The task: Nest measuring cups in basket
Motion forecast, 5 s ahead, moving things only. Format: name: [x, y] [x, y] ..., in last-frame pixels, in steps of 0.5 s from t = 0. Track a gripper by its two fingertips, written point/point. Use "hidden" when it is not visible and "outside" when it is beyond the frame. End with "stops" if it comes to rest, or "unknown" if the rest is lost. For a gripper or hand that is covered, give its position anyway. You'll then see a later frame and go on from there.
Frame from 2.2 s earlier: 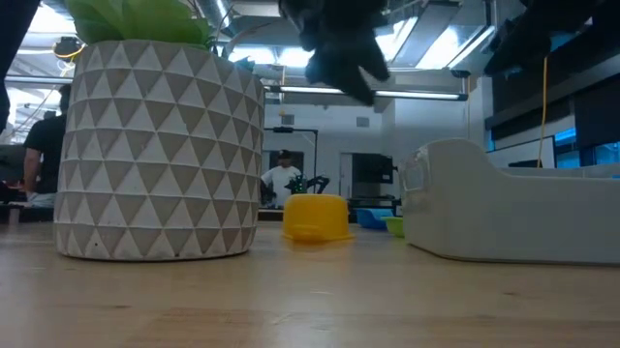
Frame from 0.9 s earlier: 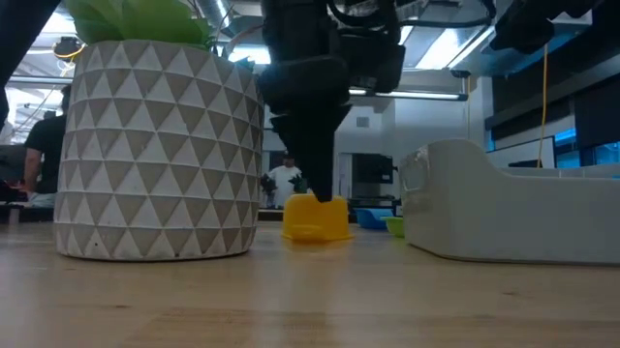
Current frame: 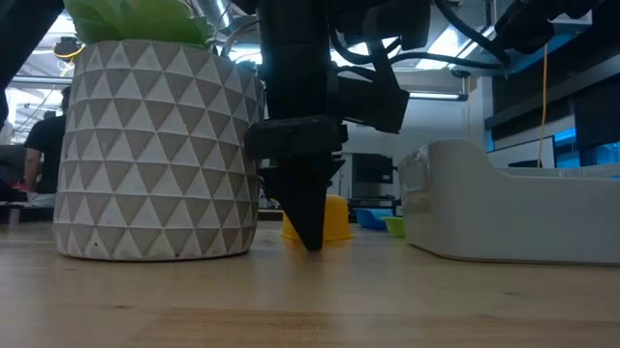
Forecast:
yellow measuring cup: [317, 218] [317, 218] [316, 218] [314, 217] [316, 217] [317, 202] [325, 160] [335, 113] [344, 66] [350, 58] [364, 52]
left gripper: [314, 250]/[310, 240] [310, 248]/[308, 240] [308, 245]/[307, 239] [308, 238]/[307, 235] [311, 230]/[310, 228] [314, 183]/[312, 181] [319, 124]/[317, 121] [324, 65]/[321, 62] [329, 6]/[325, 2] [335, 0]/[331, 0] outside
right gripper: [490, 45]/[493, 48] [489, 45]/[492, 48] [489, 45]/[492, 48] [489, 45]/[492, 48] [489, 45]/[492, 48] [488, 45]/[491, 48] [466, 40]/[467, 43] [439, 33]/[436, 39] [412, 27]/[405, 34] [395, 71]/[398, 75] [379, 83]/[382, 85]

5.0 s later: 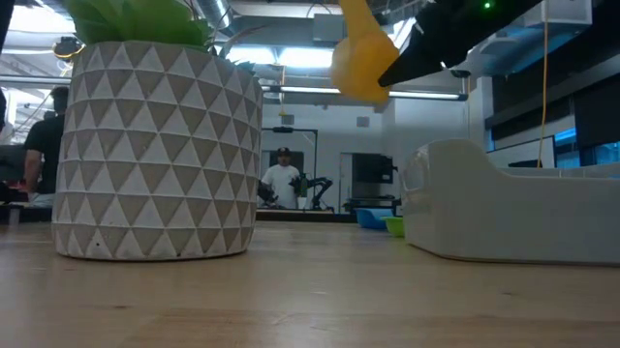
yellow measuring cup: [364, 52] [363, 51] [362, 51] [361, 55] [361, 72] [367, 88] [375, 89] [363, 201] [352, 204] stops
left gripper: outside outside outside outside outside outside [288, 21]/[281, 33] [269, 41]/[262, 51] [274, 39]/[266, 50] stops
right gripper: [379, 83]/[382, 85] [376, 78]/[380, 82] [375, 77]/[379, 80] [374, 76]/[378, 78] [375, 76]/[378, 78] [375, 76]/[378, 78] [378, 74]/[381, 76] [434, 79]/[432, 85] [438, 88]/[439, 92] [412, 83]/[412, 88] [377, 107]/[375, 108]

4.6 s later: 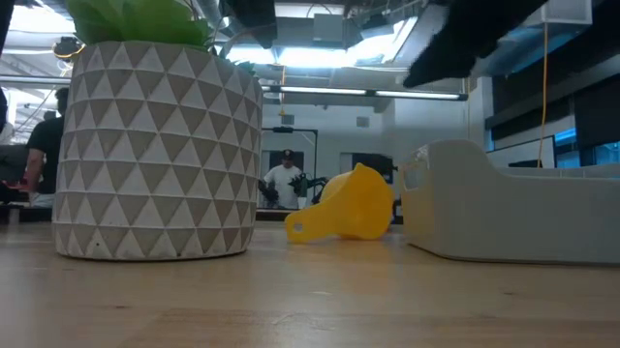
yellow measuring cup: [350, 205] [350, 205] [350, 205] [350, 209] [350, 214] [350, 215] [350, 215] [353, 209] [362, 165] [408, 28] [542, 9]
left gripper: [275, 39]/[267, 49] [275, 39]/[267, 49] [275, 39]/[267, 49] [275, 39]/[267, 49] [275, 39]/[267, 49] [275, 39]/[267, 49] [275, 39]/[267, 49] [272, 32]/[264, 42] [264, 17]/[259, 28] outside outside
right gripper: [405, 81]/[405, 87] [370, 114]/[367, 114] [350, 151]/[342, 145] [351, 177]/[341, 168] [350, 188]/[341, 176] [350, 190]/[345, 182] [360, 205]/[357, 199] [365, 207]/[362, 202] [371, 159]/[369, 156] [418, 12]/[413, 17] [549, 1]/[539, 3]

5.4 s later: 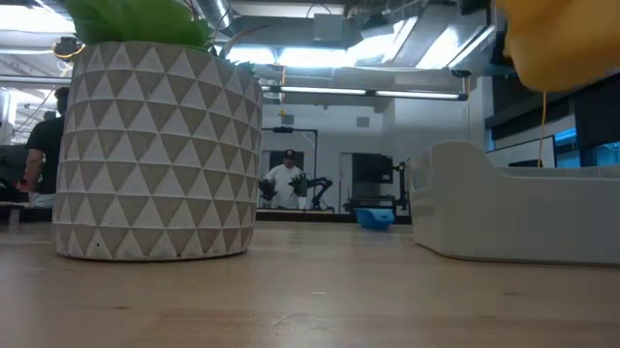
yellow measuring cup: [570, 36] [564, 105] [570, 144] [570, 145] [569, 144] [569, 150] [573, 169] [572, 180] [572, 180] hidden hidden
right gripper: [575, 6]/[564, 15] [561, 86]/[550, 92] [561, 134]/[549, 137] [561, 135]/[549, 138] [560, 134]/[548, 137] [559, 141]/[547, 143] [558, 161]/[547, 162] [552, 169]/[542, 169] [551, 170]/[541, 170] stops

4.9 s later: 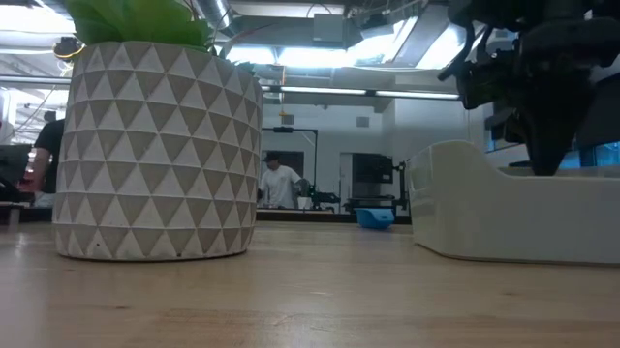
right gripper: [547, 176]/[539, 173] [559, 151]/[548, 149] [539, 66]/[513, 64] outside outside outside outside outside outside outside outside

